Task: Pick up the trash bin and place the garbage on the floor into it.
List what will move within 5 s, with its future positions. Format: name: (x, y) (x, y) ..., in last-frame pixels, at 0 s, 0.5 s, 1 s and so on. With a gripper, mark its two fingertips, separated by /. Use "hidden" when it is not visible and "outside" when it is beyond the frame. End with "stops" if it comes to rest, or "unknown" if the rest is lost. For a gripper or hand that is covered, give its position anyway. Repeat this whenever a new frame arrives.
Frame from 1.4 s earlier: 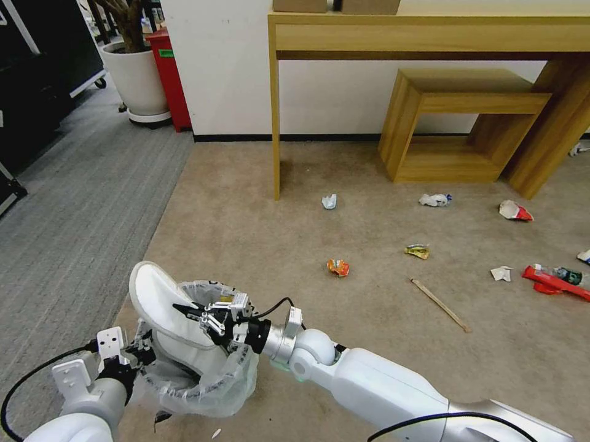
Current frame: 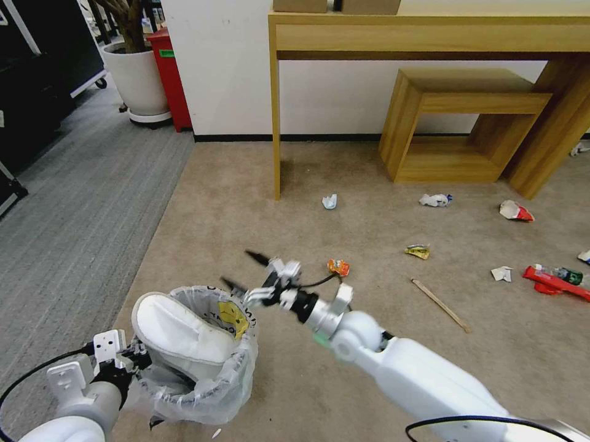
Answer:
trash bin with plastic liner: (195, 356) (202, 357) (210, 358) (212, 358) (209, 357) (207, 357) stops
white slipper: (183, 330) (191, 330) (199, 330) (201, 330) (200, 330) stops
crushed orange can: (338, 268) (338, 268) (338, 268) (330, 267) (316, 266) (302, 265) (300, 265) (299, 276) (299, 293) (300, 312) (301, 331)
wooden stick: (441, 306) (441, 306) (441, 306) (432, 302) (416, 295) (401, 288) (398, 286) (402, 299) (408, 319) (415, 340) (422, 361)
robot's left gripper: (147, 338)/(147, 338) (155, 339)/(156, 339) (165, 335)/(166, 335) (168, 331)/(168, 331) (165, 333)/(165, 333) stops
robot's right gripper: (251, 250)/(227, 276) (350, 218)/(321, 228) (436, 228)/(399, 231) (472, 253)/(430, 251) (474, 257)/(432, 254) (470, 257)/(429, 255) (468, 261)/(428, 259) (465, 262)/(426, 261) (461, 262)/(423, 262) (459, 263)/(422, 262) (456, 264)/(416, 264)

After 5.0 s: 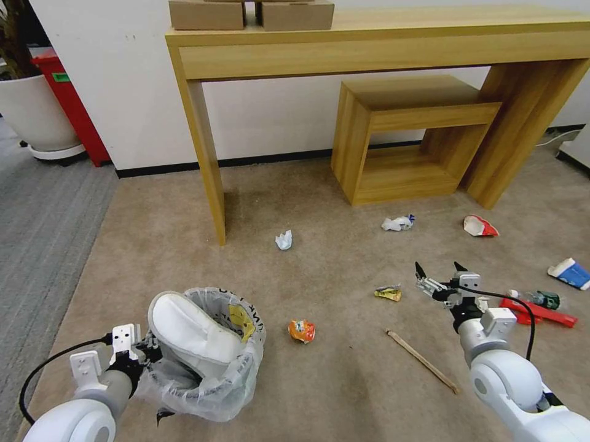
trash bin with plastic liner: (204, 355) (203, 356) (202, 357) (201, 358) (200, 358) (202, 356) (198, 354) (195, 350) stops
white slipper: (195, 331) (194, 331) (193, 332) (192, 333) (191, 335) (192, 333) (188, 331) (184, 329) stops
robot's left gripper: (161, 333)/(162, 333) (159, 333)/(160, 333) (160, 336)/(160, 335) (160, 339)/(160, 339) (159, 340)/(160, 340) (161, 340)/(161, 340) (155, 340)/(156, 340) (152, 337)/(153, 337) stops
robot's right gripper: (456, 264)/(416, 264) (451, 263)/(412, 263) (426, 276)/(391, 275) (373, 307)/(344, 299) (359, 318)/(328, 326) (338, 314)/(316, 333) (330, 329)/(311, 350) (315, 328)/(299, 350) (306, 325)/(291, 347) (304, 328)/(296, 339) (308, 327)/(305, 332)

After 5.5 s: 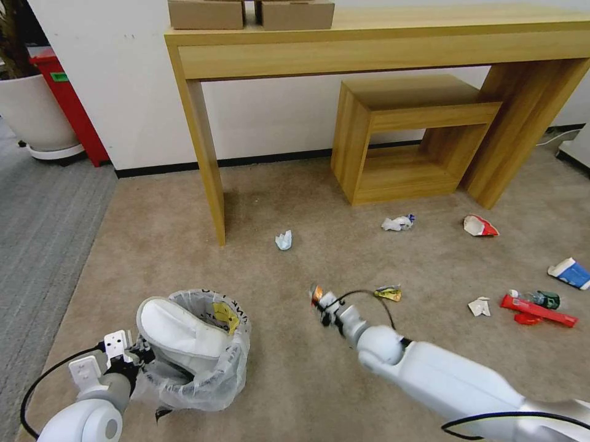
white slipper: (183, 330) (186, 327) (186, 323) (185, 320) (184, 322) (182, 330) (185, 343) (186, 347) (183, 345) (181, 342) (183, 339)
crushed orange can: (319, 296) (278, 250) (231, 274) (225, 308) (210, 318) (201, 332) (221, 343) (224, 352) (222, 351) stops
robot's left gripper: (150, 337)/(151, 337) (153, 335)/(153, 335) (153, 330)/(154, 329) (155, 327)/(156, 326) (156, 328)/(157, 328) (156, 330)/(156, 330) (157, 331)/(157, 330) (156, 335)/(156, 335) (153, 331)/(154, 331) (150, 328)/(150, 328) (154, 325)/(155, 325)
robot's right gripper: (318, 308)/(315, 311) (286, 255)/(284, 257) (234, 285)/(233, 286) (229, 316)/(228, 317) (215, 323)/(214, 324) (203, 329)/(201, 331) (238, 312)/(220, 330) (244, 254)/(209, 279) (329, 183)/(291, 191) (433, 175)/(395, 170) (474, 239)/(432, 232)

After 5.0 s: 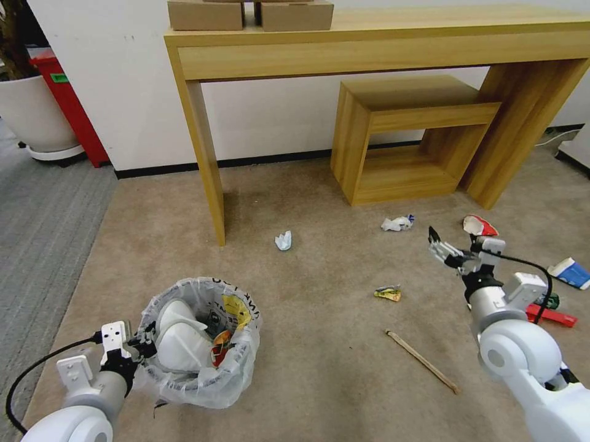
wooden stick: (422, 361) (422, 361) (422, 361) (420, 360) (419, 359) (419, 359) (419, 364) (423, 381) (431, 402) (436, 420) (438, 425)
robot's right gripper: (474, 239)/(432, 232) (476, 260)/(435, 253) (473, 263)/(432, 256) (472, 259)/(430, 252) (469, 258)/(428, 252) (466, 259)/(425, 253) (464, 259)/(423, 254) (463, 259)/(422, 254) (462, 258)/(422, 255) (460, 256)/(420, 253) (457, 255)/(417, 251)

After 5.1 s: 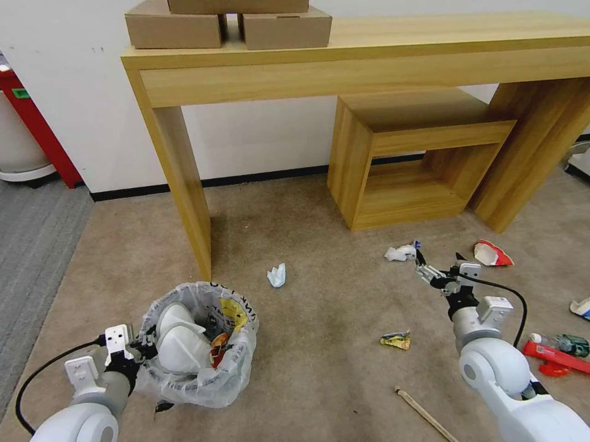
robot's right gripper: (458, 255)/(418, 251) (456, 259)/(416, 258) (445, 290)/(409, 293) (469, 344)/(435, 359) (485, 394)/(454, 415) (476, 422)/outside (463, 425)/outside (456, 425)/outside (454, 425)/outside (455, 412)/(431, 429) (453, 415)/(429, 432)

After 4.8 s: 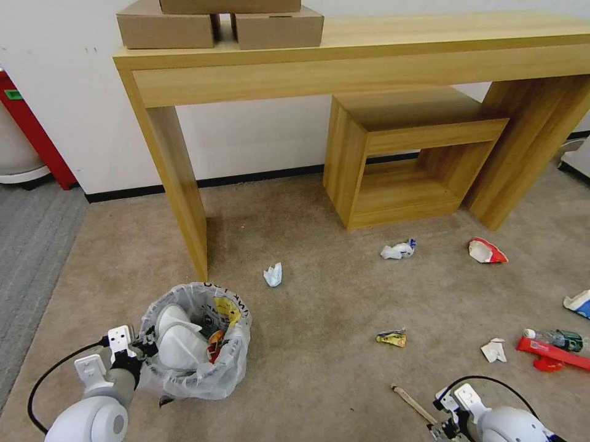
crushed orange can: (216, 345) (214, 346) (214, 345) (214, 345) (213, 346) (214, 346) (215, 346) (216, 346) (218, 348) (222, 350) (229, 346)
wooden stick: (433, 422) (433, 422) (433, 422) (433, 422) (433, 422) (435, 417) (414, 363) (394, 308) (332, 219) (276, 236) (245, 259)
robot's right gripper: (454, 411)/(429, 429) (453, 418)/(430, 435) (449, 421)/(431, 434) (446, 424)/(432, 433) (444, 425)/(433, 432) (442, 424)/(440, 426) (435, 407)/(435, 407) (396, 314)/(396, 314) (333, 236)/(332, 236) (280, 252)/(280, 252) (250, 272)/(250, 272)

